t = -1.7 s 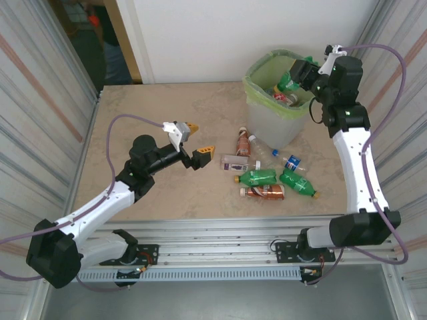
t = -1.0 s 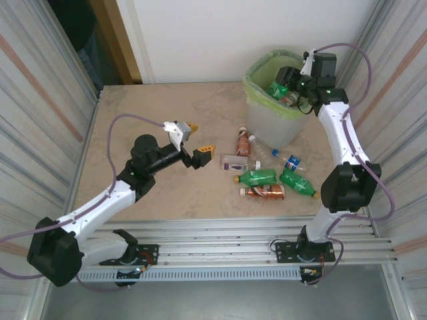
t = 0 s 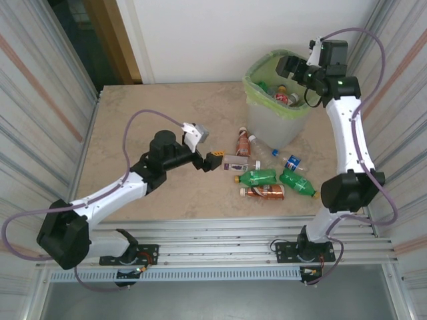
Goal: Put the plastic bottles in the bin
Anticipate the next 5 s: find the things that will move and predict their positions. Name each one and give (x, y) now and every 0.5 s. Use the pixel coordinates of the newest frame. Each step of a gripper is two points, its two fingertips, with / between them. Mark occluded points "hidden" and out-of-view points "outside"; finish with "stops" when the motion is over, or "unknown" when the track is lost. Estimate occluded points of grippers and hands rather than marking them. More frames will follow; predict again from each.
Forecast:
brown coffee bottle: (264, 192) (264, 192) (264, 192) (264, 192) (265, 195) (266, 199) (263, 193) (255, 167) (216, 143) (209, 143) (208, 143)
robot's left gripper: (209, 134)/(224, 153) (232, 155)/(241, 178) (256, 179)/(259, 200) (267, 184)/(268, 202) (270, 188)/(270, 204) (271, 194)/(270, 207) (268, 192)/(268, 205) (252, 160)/(257, 174) (213, 140)/(222, 149) (208, 140)/(218, 150) (207, 140)/(217, 149)
robot's right gripper: (282, 65)/(302, 73) (305, 103)/(330, 114) (319, 138)/(345, 152) (318, 145)/(342, 161) (317, 145)/(341, 161) (316, 145)/(341, 160) (315, 145)/(340, 160) (302, 138)/(324, 150) (242, 138)/(260, 140) (207, 138)/(222, 138) (202, 137)/(210, 138)

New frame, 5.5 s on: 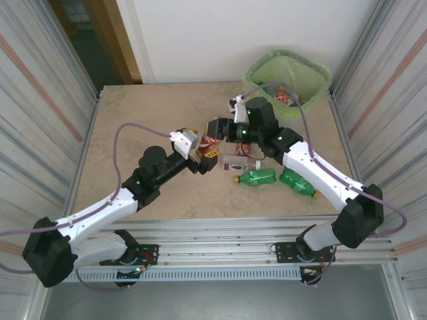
brown coffee bottle: (207, 143) (239, 115) (270, 87) (281, 78) (276, 81) (278, 87) stops
robot's left gripper: (198, 132)/(218, 150) (189, 134)/(210, 151) (186, 135)/(207, 151) (185, 135)/(207, 150) (185, 135)/(207, 150) (185, 135)/(206, 151) (192, 136)/(212, 152) (216, 144)/(226, 164) (227, 147)/(231, 165) (233, 151)/(235, 167) (233, 156)/(233, 168)
robot's right gripper: (207, 128)/(216, 129) (252, 85)/(262, 89) (290, 62)/(299, 69) (286, 64)/(295, 71) (275, 63)/(287, 72) (276, 53)/(292, 62) (284, 63)/(306, 73) (302, 104)/(328, 114) (307, 122)/(333, 133) (307, 124)/(332, 136) (306, 126)/(331, 138)

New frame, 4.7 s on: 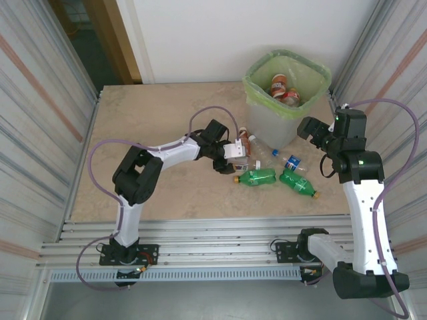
clear bottle with purple label: (240, 163) (239, 162) (238, 162) (235, 159) (233, 142) (230, 133) (227, 126) (226, 122) (228, 118) (239, 107) (264, 93)
robot's left gripper: (233, 154)/(234, 168) (232, 158)/(232, 167) (231, 158)/(231, 167) (226, 157)/(227, 165) (222, 145)/(225, 154) (215, 133)/(222, 138) (215, 130)/(221, 134) (219, 132)/(224, 137) (215, 129)/(227, 139) (202, 125)/(219, 140) (194, 127)/(213, 141)
robot's right gripper: (307, 125)/(332, 137) (306, 126)/(331, 138) (305, 127)/(330, 139) (304, 127)/(328, 139) (292, 126)/(314, 137) (247, 129)/(265, 132) (217, 126)/(236, 130) (215, 118)/(231, 123) (215, 118)/(228, 121) (232, 90)/(248, 91) (278, 64)/(294, 68)

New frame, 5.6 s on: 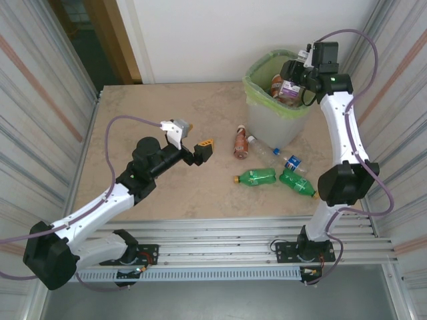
clear bottle with purple label: (294, 77) (292, 86) (293, 89) stops
brown coffee bottle: (242, 142) (242, 142) (242, 142) (242, 142) (242, 142) (242, 142) (242, 142) (240, 141) (239, 139) (226, 141) (207, 133)
robot's left gripper: (193, 126)/(212, 140) (193, 126)/(212, 140) (192, 126)/(212, 140) (194, 129)/(214, 140) (201, 136)/(221, 143) (216, 142)/(235, 147) (227, 143)/(245, 147) (229, 145)/(245, 150) (230, 147)/(241, 150) (217, 150)/(228, 152) (200, 144)/(212, 146)
robot's right gripper: (287, 71)/(302, 76) (290, 75)/(308, 82) (292, 71)/(313, 80) (300, 64)/(325, 74) (315, 116)/(342, 128) (321, 146)/(346, 162) (322, 149)/(346, 165) (320, 149)/(345, 165) (318, 148)/(343, 164) (317, 146)/(341, 162) (311, 143)/(334, 158)

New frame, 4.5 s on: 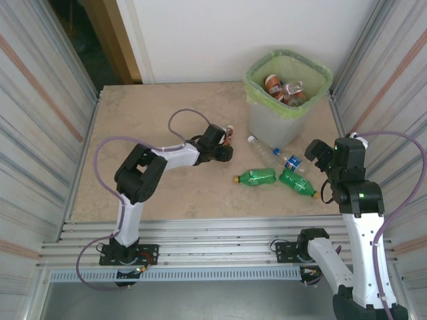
brown coffee bottle: (226, 141) (207, 133) (195, 127) (191, 123) (199, 124) (203, 125) (202, 125) (241, 98) (289, 63) (292, 65) (282, 65)
robot's left gripper: (217, 150)/(229, 152) (200, 144)/(212, 146) (188, 139)/(201, 141) (186, 135)/(198, 141) (195, 134)/(205, 142) (200, 137)/(210, 146) (198, 132)/(213, 145) (192, 128)/(211, 144) (189, 128)/(209, 144) stops
robot's right gripper: (317, 146)/(341, 162) (311, 143)/(335, 158) (293, 139)/(317, 151) (255, 130)/(277, 134) (213, 129)/(230, 128) (195, 131)/(207, 129) (196, 128)/(205, 128) (221, 99)/(231, 100) (283, 62)/(292, 67) (288, 62)/(296, 69) (276, 63)/(283, 70)

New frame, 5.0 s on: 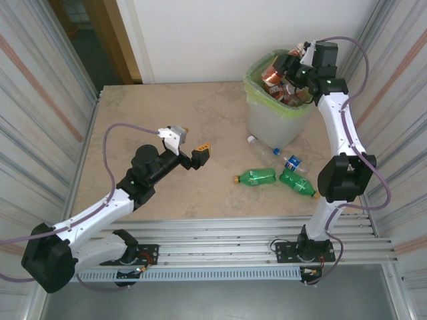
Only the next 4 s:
brown coffee bottle: (282, 65) (276, 81) stops
robot's left gripper: (189, 130)/(209, 144) (188, 130)/(208, 144) (190, 132)/(210, 146) (206, 139)/(223, 155) (234, 154)/(244, 175) (248, 164)/(254, 184) (253, 167)/(258, 184) (252, 174)/(255, 188) (251, 178)/(254, 191)
robot's right gripper: (275, 63)/(283, 70) (272, 65)/(284, 75) (278, 67)/(292, 76) (290, 82)/(312, 90) (312, 126)/(339, 138) (314, 143)/(340, 157) (312, 146)/(337, 160) (309, 145)/(334, 159) (309, 145)/(333, 159)

